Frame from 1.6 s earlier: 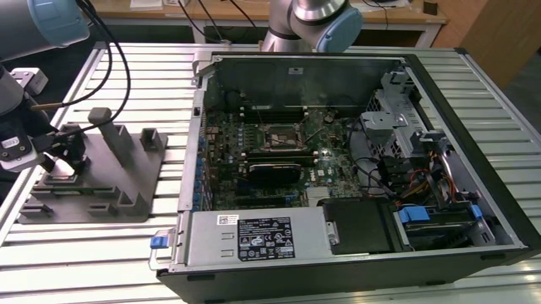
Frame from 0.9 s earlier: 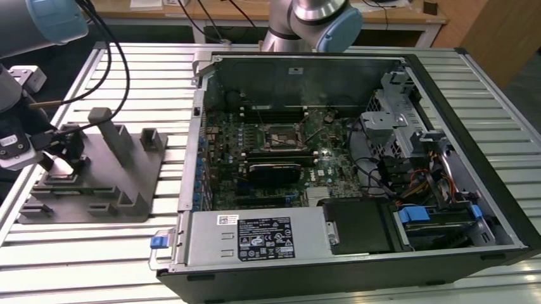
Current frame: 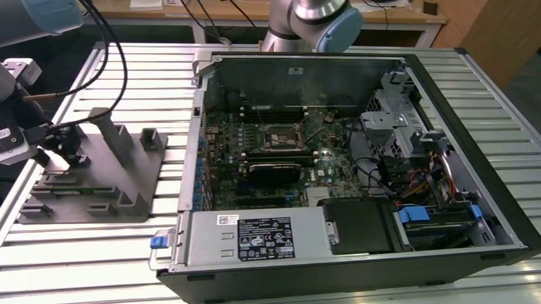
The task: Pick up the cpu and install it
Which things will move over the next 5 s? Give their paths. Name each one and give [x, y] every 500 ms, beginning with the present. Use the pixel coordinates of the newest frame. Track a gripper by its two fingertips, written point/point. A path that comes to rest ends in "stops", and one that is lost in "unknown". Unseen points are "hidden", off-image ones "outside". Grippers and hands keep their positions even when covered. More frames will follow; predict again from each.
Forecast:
silver square CPU: [57, 163] [54, 159] [51, 155] [47, 153] [45, 150] [43, 148] [41, 146] [39, 144] [37, 142] [35, 139] [33, 137]
gripper: [75, 162]/[51, 162] [72, 158]/[47, 159] [69, 155]/[44, 156] [67, 152]/[42, 153] [64, 150]/[39, 150] [62, 147]/[37, 148] [61, 146]/[35, 146] [60, 144]/[34, 144] [59, 142]/[32, 142] [57, 139]/[30, 140] [55, 136]/[28, 137]

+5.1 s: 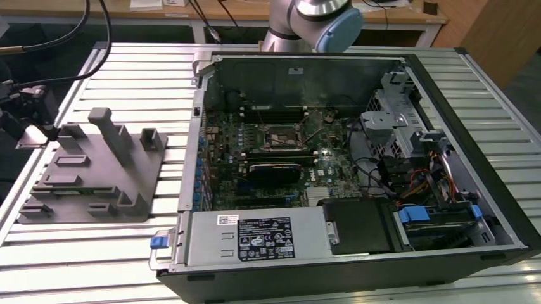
silver square CPU: [33, 137] [31, 134] [28, 131] [25, 128] [23, 125] [20, 122] [17, 119] [14, 117] [13, 114] [11, 112] [8, 110]
gripper: [54, 136]/[27, 136] [51, 132]/[24, 133] [50, 130]/[22, 131] [48, 128]/[20, 129] [46, 126]/[17, 126] [43, 122]/[14, 123] [40, 119]/[11, 120] [38, 117]/[9, 117] [36, 114]/[7, 115] [35, 112]/[5, 113] [33, 110]/[3, 111]

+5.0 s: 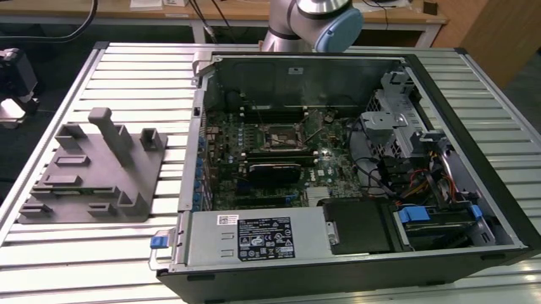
silver square CPU: [8, 110] [7, 107] [4, 104] [2, 101] [0, 96] [0, 94] hidden hidden hidden hidden hidden
gripper: [33, 110]/[3, 111] [32, 108]/[1, 109] [29, 106]/outside [25, 101]/outside [22, 97]/outside [18, 92]/outside [13, 86]/outside [7, 80]/outside [6, 78]/outside [6, 77]/outside [14, 77]/outside

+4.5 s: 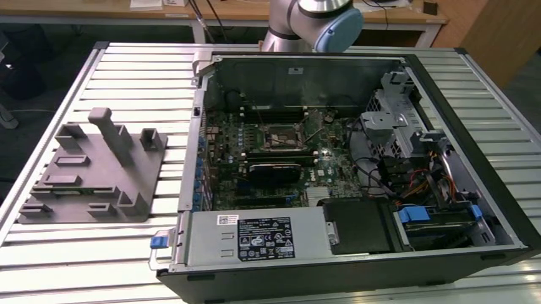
silver square CPU: hidden hidden hidden hidden [19, 78] [27, 78] [35, 78] [44, 77] [53, 77] [62, 77] [71, 77]
gripper: [6, 77]/outside [14, 77]/outside [24, 77]/outside [34, 77]/[0, 78] [44, 77]/[10, 78] [52, 77]/[19, 78] [60, 77]/[27, 78] [68, 77]/[35, 78] [76, 77]/[43, 78] [85, 77]/[52, 78] [94, 77]/[61, 78]

